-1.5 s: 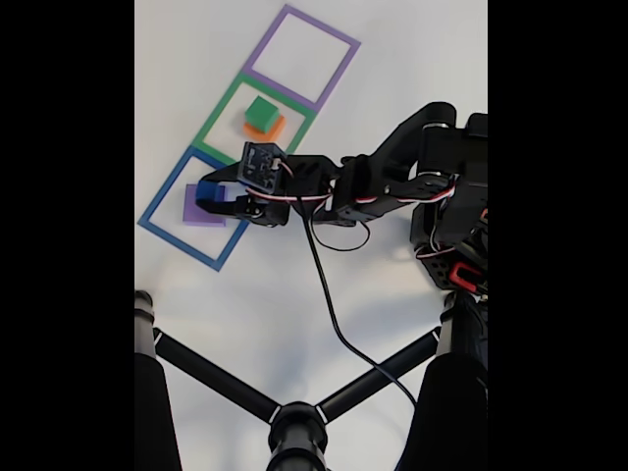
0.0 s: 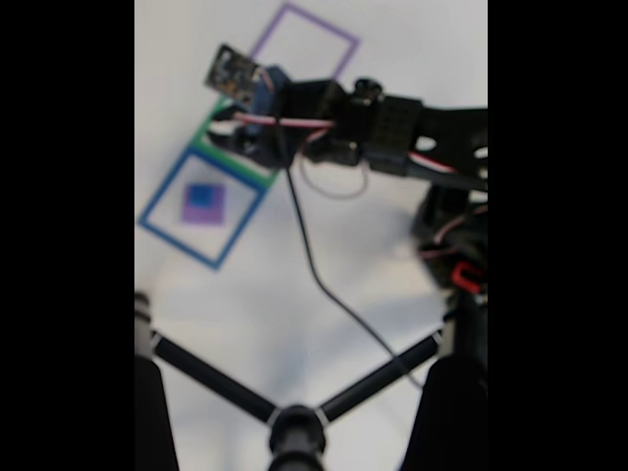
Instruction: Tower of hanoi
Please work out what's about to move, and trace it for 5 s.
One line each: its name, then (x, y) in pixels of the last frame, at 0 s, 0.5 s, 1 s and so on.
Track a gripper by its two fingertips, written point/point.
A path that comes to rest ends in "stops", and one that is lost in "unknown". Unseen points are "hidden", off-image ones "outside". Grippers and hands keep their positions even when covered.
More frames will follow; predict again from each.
green cube: hidden hidden (262, 115) (262, 115) (262, 115) (262, 115) (262, 115) (260, 116) (262, 98) (295, 61) (335, 39)
black robot gripper: (207, 136)/(214, 118) (268, 100)/(277, 84) (330, 64)/(339, 51) (284, 99)/(311, 67) (260, 122)/(293, 80) (250, 138)/(283, 91) (244, 132)/(273, 93) (248, 128)/(269, 101) (250, 111)/(271, 85) (283, 77)/(305, 46) (322, 51)/(341, 18)

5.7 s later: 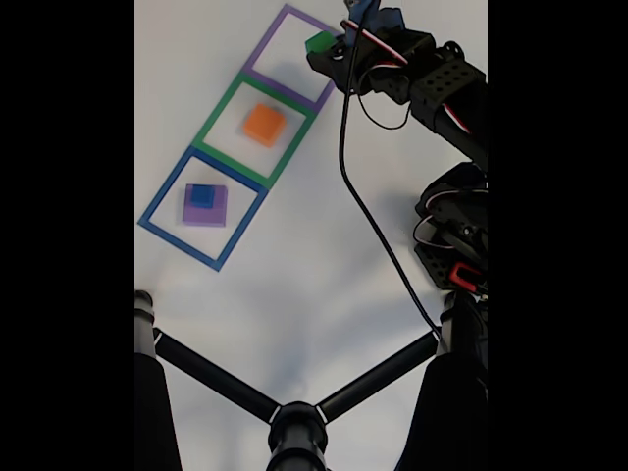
black robot gripper: (307, 56)/(336, 37) (299, 52)/(326, 37) (294, 61)/(325, 42) (289, 71)/(325, 47) (294, 49)/(320, 28) (315, 75)/(321, 60) (308, 135)/(314, 118) (261, 188)/(272, 151) (228, 217)/(241, 165) (204, 226)/(214, 173) (188, 224)/(196, 180)

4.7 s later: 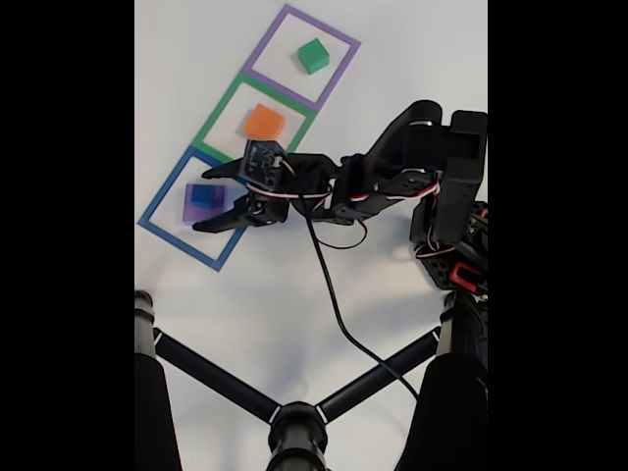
small blue cube: (202, 196) (202, 196) (202, 197) (204, 173) (275, 99) (339, 32) (360, 9) (351, 13) (335, 21) (323, 35) (314, 45)
black robot gripper: (193, 227)/(202, 176) (185, 222)/(192, 183) (187, 208)/(191, 184) (188, 185)/(195, 159) (261, 116)/(276, 87) (324, 44)/(343, 24) (344, 18)/(366, 1) (335, 21)/(358, 4) (317, 25)/(343, 10) (305, 38)/(328, 24) (292, 40)/(318, 27)

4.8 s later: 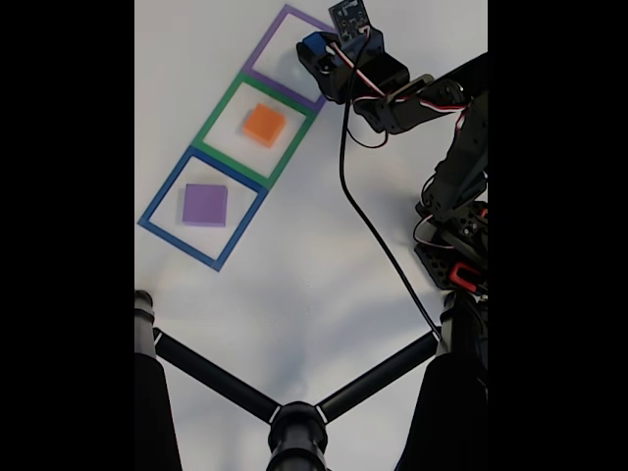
orange block: (264, 126) (264, 126) (264, 126) (264, 126) (264, 126) (264, 126) (264, 126) (264, 126) (264, 126) (265, 124) (256, 104)
black robot gripper: (297, 45)/(320, 32) (284, 32)/(315, 18) (271, 18)/(310, 3) (268, 46)/(307, 22) (267, 85)/(304, 49) (262, 113)/(297, 69) (252, 126)/(287, 81) (246, 138)/(281, 89) (244, 141)/(275, 97) (248, 139)/(274, 105) (240, 116)/(265, 85)

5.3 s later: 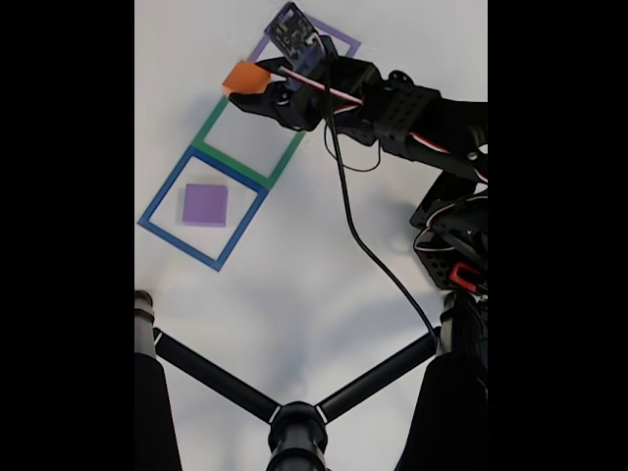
orange block: (246, 83) (306, 98) (265, 149) (234, 179) (210, 195) (202, 199) stops
black robot gripper: (230, 96)/(256, 64) (292, 120)/(320, 71) (253, 169)/(271, 123) (224, 198)/(236, 155) (201, 214)/(210, 174) (192, 217)/(200, 178) (192, 191)/(201, 156) (193, 158)/(202, 128) (278, 78)/(288, 60) (364, 25)/(377, 10) (352, 29)/(379, 9)

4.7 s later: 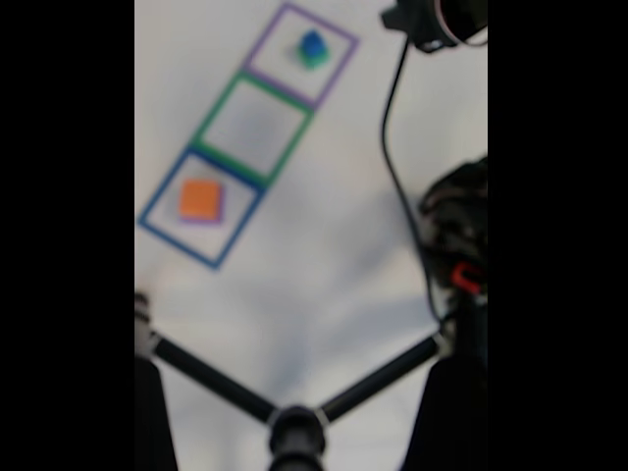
small blue cube: (312, 47) (312, 47) (312, 47) (312, 47) (312, 47) (312, 47) (311, 48) (301, 39) (321, 71) (320, 107) (279, 129)
black robot gripper: (382, 18)/(396, 4) (332, 37)/(368, 12) (288, 52)/(341, 18) (281, 58)/(333, 24) (281, 57)/(325, 29) (286, 51)/(319, 33) (292, 48)/(316, 34) (286, 44)/(308, 26) (308, 79)/(328, 56) (308, 118)/(325, 92) (266, 140)/(283, 115)

